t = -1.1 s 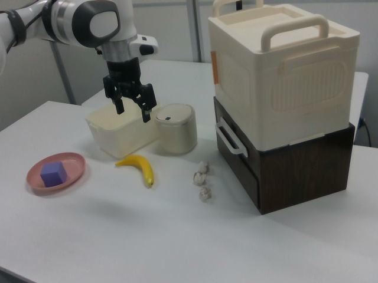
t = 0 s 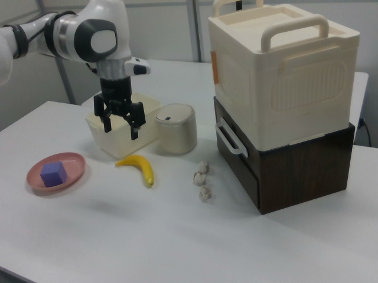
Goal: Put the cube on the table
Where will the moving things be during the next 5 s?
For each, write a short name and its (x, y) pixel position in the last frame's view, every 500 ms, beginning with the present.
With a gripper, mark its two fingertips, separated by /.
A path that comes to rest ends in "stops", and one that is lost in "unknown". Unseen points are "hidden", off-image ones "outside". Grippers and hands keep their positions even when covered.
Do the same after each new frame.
purple cube: (54, 175) (54, 175) (54, 175) (54, 175) (54, 174) (56, 174) (71, 173) (97, 178) (122, 190) (133, 196) (133, 196)
pink plate: (56, 172) (56, 172) (56, 172) (56, 172) (56, 171) (58, 171) (64, 174) (70, 177) stops
gripper: (134, 139)/(110, 132) (119, 153)/(94, 149) (89, 159)/(63, 158) (72, 162)/(46, 161) (67, 167)/(43, 168) (59, 172)/(44, 172) (79, 170)/(64, 170) (108, 171)/(92, 171) (131, 187)/(116, 187) (145, 172)/(117, 170) (138, 122)/(108, 119)

